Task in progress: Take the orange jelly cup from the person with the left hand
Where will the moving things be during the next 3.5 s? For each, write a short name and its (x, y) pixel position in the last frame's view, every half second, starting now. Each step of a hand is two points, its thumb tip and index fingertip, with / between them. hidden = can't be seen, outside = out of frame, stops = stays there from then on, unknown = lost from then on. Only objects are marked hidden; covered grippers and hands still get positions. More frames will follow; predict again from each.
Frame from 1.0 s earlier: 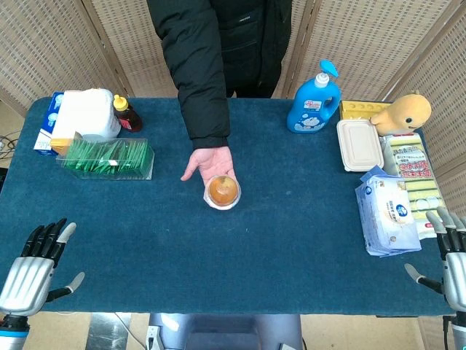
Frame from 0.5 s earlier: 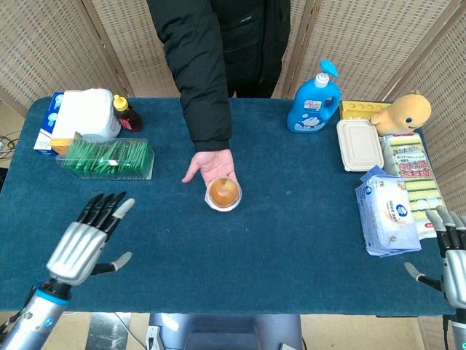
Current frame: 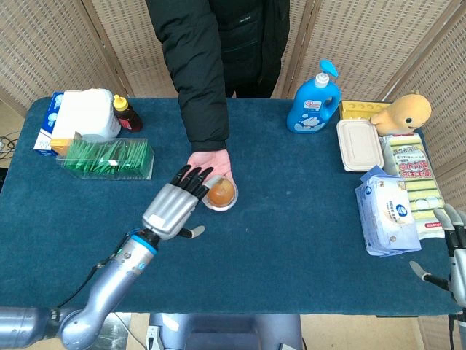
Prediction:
orange jelly cup: (221, 193) (221, 193) (220, 190) (217, 192) (226, 191) (214, 204) (170, 209) (175, 211)
left robot hand: (203, 227)/(221, 176) (225, 210)/(239, 164) (226, 198)/(234, 158) (223, 202)/(226, 174) (232, 203)/(234, 173) (220, 218)/(223, 185) (175, 219)/(177, 190) (177, 221)/(181, 178)
human hand: (179, 179)/(211, 206) (178, 180)/(212, 205) (176, 179)/(210, 203) (173, 179)/(209, 203) (179, 182)/(216, 204) (183, 182)/(224, 205) (181, 176)/(219, 201) (178, 175)/(216, 198)

